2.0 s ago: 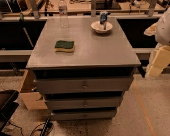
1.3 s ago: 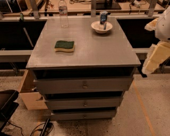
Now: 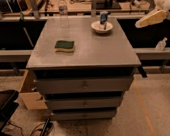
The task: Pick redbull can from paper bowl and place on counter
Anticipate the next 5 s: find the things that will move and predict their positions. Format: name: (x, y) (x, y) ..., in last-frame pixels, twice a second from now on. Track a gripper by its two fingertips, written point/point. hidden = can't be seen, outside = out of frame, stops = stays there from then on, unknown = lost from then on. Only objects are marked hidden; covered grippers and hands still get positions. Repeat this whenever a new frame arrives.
robot gripper with yellow fingers: (137, 25)/(138, 23) (133, 24)/(135, 22) (118, 19)/(121, 17) (106, 16)/(109, 13) (101, 16)/(105, 13) (97, 16)/(101, 13) (94, 16)/(98, 14) (93, 18)/(97, 15) (93, 19)/(96, 15) (94, 18)/(97, 15) (94, 18)/(97, 15)

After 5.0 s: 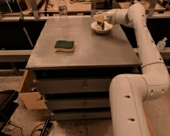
blue and silver Red Bull can: (100, 21) (100, 20) (101, 15) (108, 12) (116, 11) (122, 11) (123, 11) (118, 19) (110, 33) (107, 37) (107, 37)
robot gripper with yellow fingers: (94, 18)/(97, 15) (95, 17)/(97, 14) (96, 11)/(98, 9) (103, 6)/(104, 4) (111, 3)/(112, 1) (117, 3)/(118, 0) (118, 2)/(119, 0) (113, 12)/(114, 9) (104, 28)/(105, 24) (101, 33)/(103, 29) (101, 33)/(103, 29)

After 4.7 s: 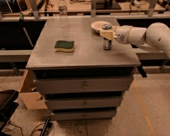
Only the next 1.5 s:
robot gripper with yellow fingers: (101, 33)/(103, 29) (101, 33)/(103, 29) (99, 35)/(101, 29) (96, 36)/(100, 29)

